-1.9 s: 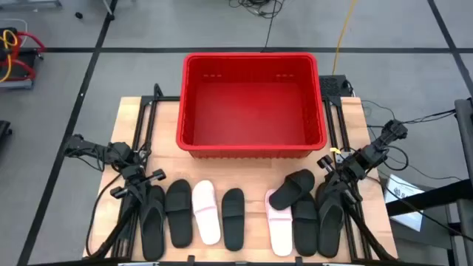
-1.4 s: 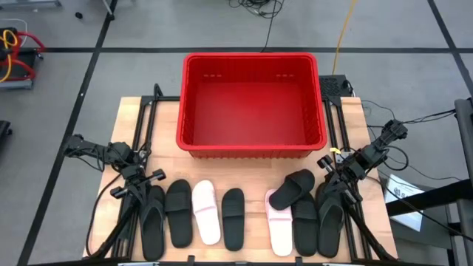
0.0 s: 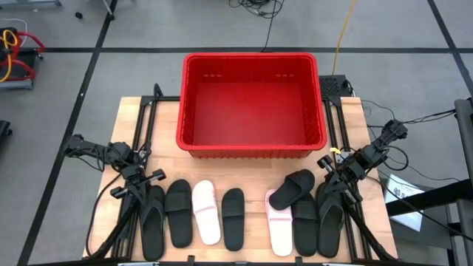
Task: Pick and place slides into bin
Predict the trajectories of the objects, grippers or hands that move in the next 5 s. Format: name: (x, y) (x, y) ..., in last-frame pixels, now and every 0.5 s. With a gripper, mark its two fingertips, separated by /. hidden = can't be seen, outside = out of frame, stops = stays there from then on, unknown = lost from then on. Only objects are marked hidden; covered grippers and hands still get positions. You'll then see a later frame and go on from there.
robot's left gripper: (145, 207)/(144, 207) (145, 207)/(144, 207) (145, 207)/(144, 207) (145, 207)/(144, 207) (145, 207)/(144, 207) (147, 205)/(146, 205) (167, 180)/(167, 181) (167, 180)/(166, 181) (168, 194)/(167, 195) (176, 189)/(176, 189) (166, 190)/(166, 190)
robot's right gripper: (321, 195)/(321, 195) (321, 195)/(321, 195) (324, 193)/(324, 193) (321, 169)/(321, 169) (320, 147)/(320, 147) (306, 149)/(306, 149) (304, 148)/(304, 148) (303, 155)/(303, 155) (302, 162)/(302, 162) stops

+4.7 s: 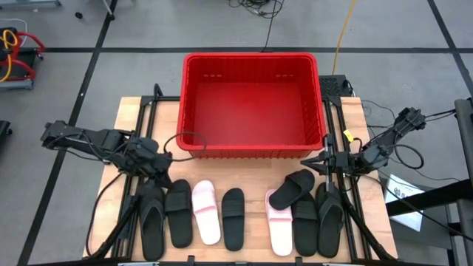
large black slide sandal: (179, 213) (179, 213) (179, 213) (179, 213) (179, 213) (180, 214) (181, 216) (182, 218) (183, 219) stops
robot's left gripper: (172, 189)/(171, 190) (165, 190)/(165, 190) (168, 182)/(167, 184) (165, 185)/(164, 190) (171, 190)/(170, 195) (168, 195)/(167, 199) (170, 198)/(169, 202) (171, 201)/(171, 205) (171, 203)/(170, 207) stops

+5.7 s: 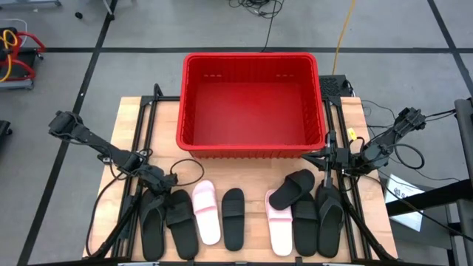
large black slide sandal: (182, 224) (183, 225) (183, 227) (185, 225) (185, 208) (185, 187) (189, 157) (197, 127) (201, 115) (204, 113) (206, 111)
robot's left gripper: (172, 208)/(172, 208) (174, 209)/(174, 209) (174, 212)/(174, 212) (176, 213)/(176, 213) (174, 203)/(174, 203) (173, 185)/(173, 185) (173, 156)/(173, 156) (180, 128)/(180, 128) (193, 108)/(193, 108) (200, 113)/(200, 113) (200, 110)/(200, 110)

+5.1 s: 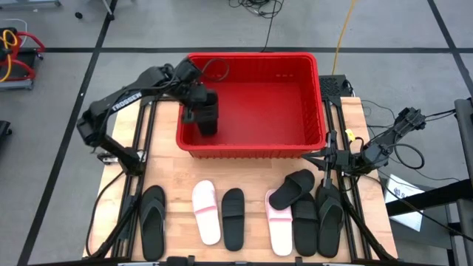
robot's left gripper: (201, 108)/(201, 108) (201, 99)/(201, 99) (203, 97)/(203, 97) (202, 96)/(203, 96) (201, 93)/(202, 97) (201, 92)/(202, 96) (197, 98)/(198, 102) (184, 125)/(185, 130) (184, 141)/(186, 146) stops
robot's right gripper: (302, 155)/(302, 155) (302, 155)/(302, 155) (302, 155)/(302, 155) (302, 155)/(302, 155) (302, 155)/(302, 155) (302, 153)/(302, 153) (309, 140)/(309, 140) (308, 153)/(308, 153) (303, 183)/(303, 183) (307, 191)/(307, 191) (296, 195)/(296, 195)

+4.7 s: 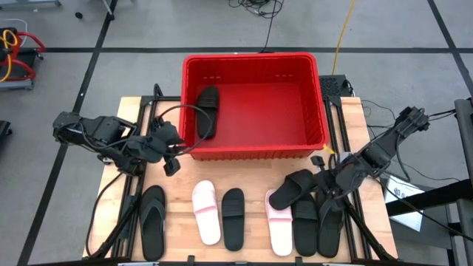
robot's right gripper: (305, 193)/(305, 193) (290, 193)/(290, 193) (294, 189)/(294, 189) (291, 190)/(291, 189) (294, 188)/(296, 182) (293, 184)/(296, 179) (295, 186)/(297, 181) (297, 182)/(299, 180) (301, 178)/(301, 178) (297, 179)/(297, 179) (291, 179)/(291, 179)

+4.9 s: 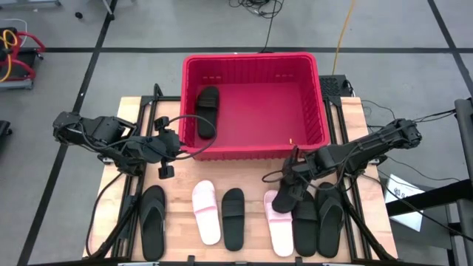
small black slide sandal: (290, 188) (283, 184) (267, 188) (258, 198) (250, 208) (249, 211) stops
robot's right gripper: (292, 179)/(292, 179) (284, 175)/(284, 175) (266, 176)/(266, 176) (256, 186)/(256, 186) (253, 202)/(253, 202) (255, 209)/(254, 204) (273, 204)/(271, 196) (303, 207)/(301, 200) (308, 208)/(306, 202) (305, 206)/(304, 200) (304, 209)/(302, 204)

